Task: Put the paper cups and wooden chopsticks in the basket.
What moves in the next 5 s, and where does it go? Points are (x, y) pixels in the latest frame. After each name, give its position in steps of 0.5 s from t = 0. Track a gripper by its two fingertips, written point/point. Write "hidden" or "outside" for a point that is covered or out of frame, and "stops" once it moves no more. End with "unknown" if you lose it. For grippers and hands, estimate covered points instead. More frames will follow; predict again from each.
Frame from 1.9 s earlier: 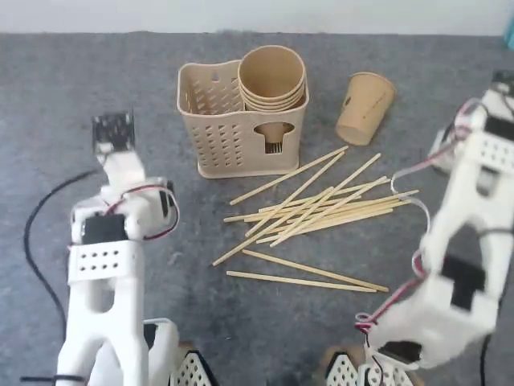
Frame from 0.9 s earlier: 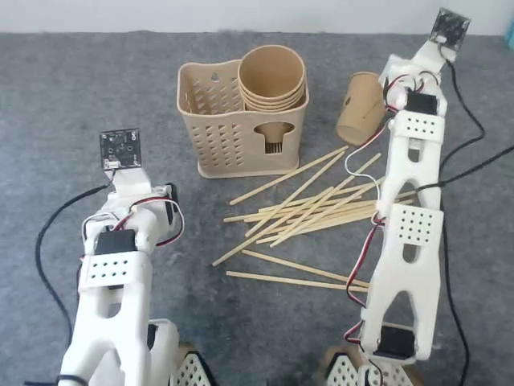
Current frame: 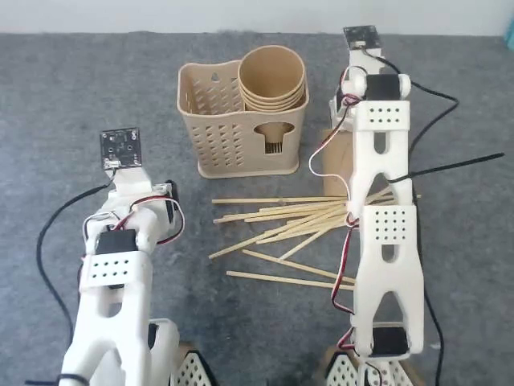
brown paper cup: (344, 162) (346, 166) (344, 158) (342, 150) (340, 142) (340, 142) (340, 154) (341, 167) (347, 169) (346, 167) (344, 165)
right gripper: (349, 133)/(371, 131) (361, 135)/(382, 133) (368, 130)/(391, 130) (376, 125)/(401, 127) (384, 121)/(410, 124) (371, 111)/(394, 114) (360, 124)/(381, 124) (351, 145)/(372, 142) (351, 166)/(375, 164) (364, 164)/(388, 163) (376, 162)/(402, 162)

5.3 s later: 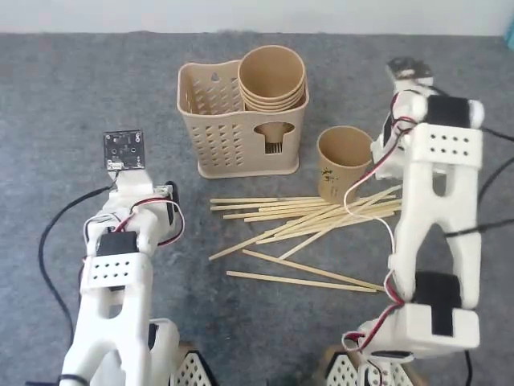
brown paper cup: (344, 163) (344, 163) (338, 158) (365, 101) (303, 50) (276, 57) (282, 62) (274, 71) (271, 80) stops
left gripper: (145, 191)/(171, 183) (145, 191)/(171, 183) (145, 191)/(171, 183) (145, 191)/(171, 183) (145, 191)/(171, 183) (145, 191)/(171, 183) (145, 191)/(171, 183) (145, 191)/(171, 183) (145, 191)/(171, 183) (129, 193)/(155, 183) (110, 190)/(135, 179)
right gripper: (384, 161)/(410, 161) (375, 138)/(402, 142) (356, 155)/(366, 160) (387, 111)/(395, 114) (328, 40)/(342, 44) (298, 57)/(311, 57) (304, 68)/(326, 64) (324, 92)/(359, 91) (331, 189)/(359, 177) (281, 258)/(299, 237) (267, 279)/(282, 257)

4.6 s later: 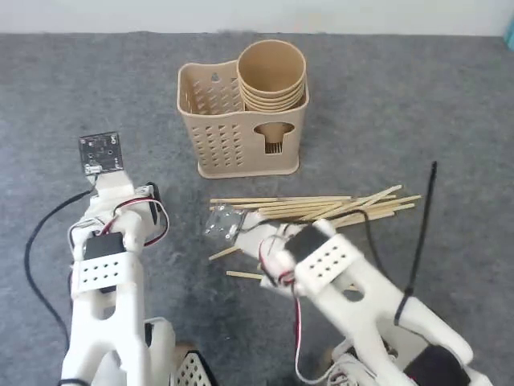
wooden chopstick: (301, 281) (301, 281) (301, 281) hidden hidden hidden (241, 95) (216, 31) hidden hidden (202, 98)
left gripper: (126, 194)/(152, 183) (107, 189)/(131, 177) (69, 185)/(92, 170) (43, 182)/(65, 166) (63, 184)/(86, 169) (98, 188)/(122, 175) (137, 195)/(162, 187) (197, 218)/(222, 221) (215, 231)/(250, 241) (224, 238)/(263, 254) (232, 244)/(272, 263)
right gripper: (271, 272)/(288, 249) (266, 280)/(281, 258) (262, 282)/(272, 268) (256, 275)/(261, 268) (243, 220)/(249, 215) (228, 135)/(235, 130) (214, 57)/(223, 53) (208, 9)/(216, 9) (216, 0)/(243, 0) (314, 40)/(347, 42) (420, 94)/(453, 99)

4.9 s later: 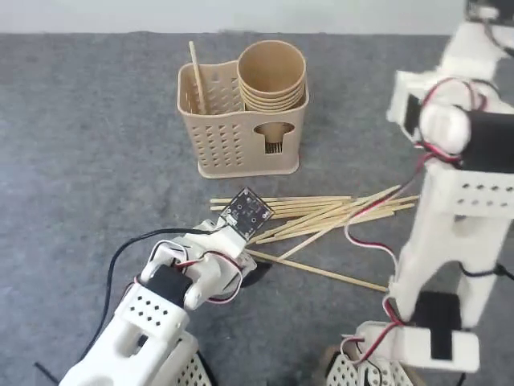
wooden chopstick: (315, 270) (315, 270) (315, 270) (315, 270) (315, 270) (314, 275) (314, 273) (314, 273) (314, 273) (313, 277) (308, 293)
wooden chopstick: (332, 226) (332, 226) (332, 226) hidden hidden hidden hidden (214, 88) (112, 48) (164, 53) (188, 48)
left gripper: (231, 244)/(271, 264) (252, 245)/(287, 267) (283, 247)/(312, 274) (306, 234)/(326, 256) (316, 227)/(329, 242) (321, 226)/(325, 231) (301, 197)/(306, 200) (197, 101)/(203, 103) (95, 24)/(103, 24) (150, 34)/(157, 34) (180, 32)/(187, 32)
right gripper: (410, 80)/(443, 84) (426, 154)/(456, 161) (419, 230)/(445, 240) (424, 245)/(450, 257) (424, 245)/(450, 257) (424, 245)/(450, 257) (415, 247)/(442, 256) (364, 255)/(393, 251) (296, 269)/(320, 250) (282, 271)/(299, 255) (284, 267)/(290, 262)

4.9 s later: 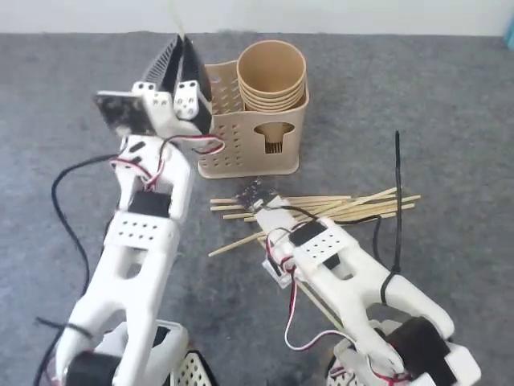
wooden chopstick: (308, 293) (309, 293) (310, 293) (314, 288) (303, 249) (268, 172) (226, 87) (206, 44) hidden (208, 115) (206, 115)
wooden chopstick: (187, 50) (193, 54) (196, 101) stops
wooden chopstick: (275, 229) (275, 229) (276, 229) (286, 221) (307, 198) (281, 209) (271, 211) stops
left gripper: (179, 34)/(186, 34) (182, 26)/(197, 26) (165, 30)/(216, 29) (132, 63)/(189, 59) (112, 153)/(164, 143) (125, 177)/(170, 165) (130, 186)/(174, 173) (130, 185)/(174, 172) (129, 184)/(173, 172) (171, 206)/(215, 202) (216, 219)/(255, 227)
right gripper: (284, 267)/(290, 262) (284, 267)/(290, 262) (285, 266)/(291, 261) (290, 258)/(296, 253) (290, 223)/(296, 219) (259, 161)/(268, 158) (220, 57)/(229, 54) (200, 1)/(209, 0) (212, 14)/(242, 12) (290, 79)/(326, 74) (337, 143)/(371, 141)

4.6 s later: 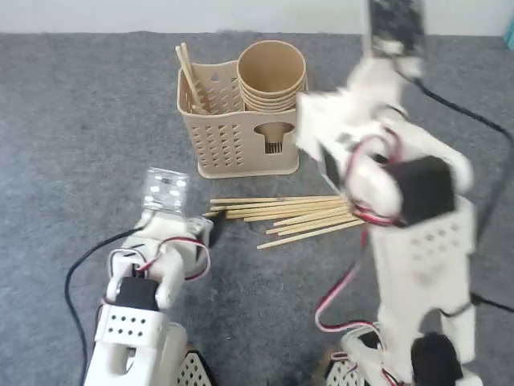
wooden chopstick: (346, 220) (346, 220) (346, 220) (344, 219) (339, 219) (334, 219) (284, 204) (206, 180) (127, 156) (96, 146) (96, 146)
wooden chopstick: (325, 231) (325, 231) (325, 231) (328, 231) (334, 233) (341, 235) (344, 235) (344, 234) (344, 234) (342, 246) (340, 266)
left gripper: (181, 211)/(226, 210) (225, 221)/(262, 231) (269, 231)/(298, 253) (297, 235)/(318, 260) (302, 229)/(315, 246) (307, 223)/(312, 232) (269, 209)/(271, 212) (201, 189)/(206, 190) (134, 169)/(140, 167) (107, 162)/(114, 158) (107, 162)/(114, 158)
right gripper: (309, 95)/(345, 88) (344, 155)/(377, 154) (379, 216)/(409, 220) (400, 252)/(428, 260) (400, 252)/(428, 260) (400, 252)/(428, 260) (380, 252)/(405, 255) (346, 253)/(366, 246) (313, 254)/(327, 238) (300, 250)/(310, 236) (302, 243)/(308, 238)

